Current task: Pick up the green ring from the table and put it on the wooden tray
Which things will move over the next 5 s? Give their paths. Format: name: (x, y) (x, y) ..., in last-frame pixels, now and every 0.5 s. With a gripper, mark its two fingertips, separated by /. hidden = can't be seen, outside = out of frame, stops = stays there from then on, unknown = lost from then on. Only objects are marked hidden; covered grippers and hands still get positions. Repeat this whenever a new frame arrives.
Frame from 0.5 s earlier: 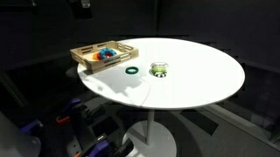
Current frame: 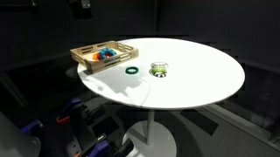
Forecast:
gripper: (87, 20)/(80, 21) (95, 15)/(87, 17) (111, 8)/(102, 10) (128, 14)/(118, 14) (140, 25)/(129, 25) (141, 27)/(130, 28) (138, 40)/(128, 36) (131, 55)/(123, 49) (131, 65)/(123, 58) (134, 70)/(125, 64) (136, 73)/(127, 66)

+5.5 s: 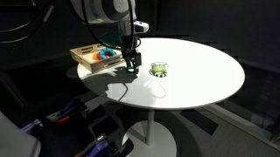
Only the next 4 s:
dark green ring: (132, 70) (133, 64) (128, 60) (123, 57) (117, 53) stops
gripper: (136, 73)/(130, 69) (137, 68)/(131, 64) (130, 58)/(125, 53) (123, 51)/(118, 46) (118, 52)/(112, 45) (120, 54)/(113, 48) (129, 51)/(120, 46) (131, 45)/(122, 42) (132, 27)/(120, 26)

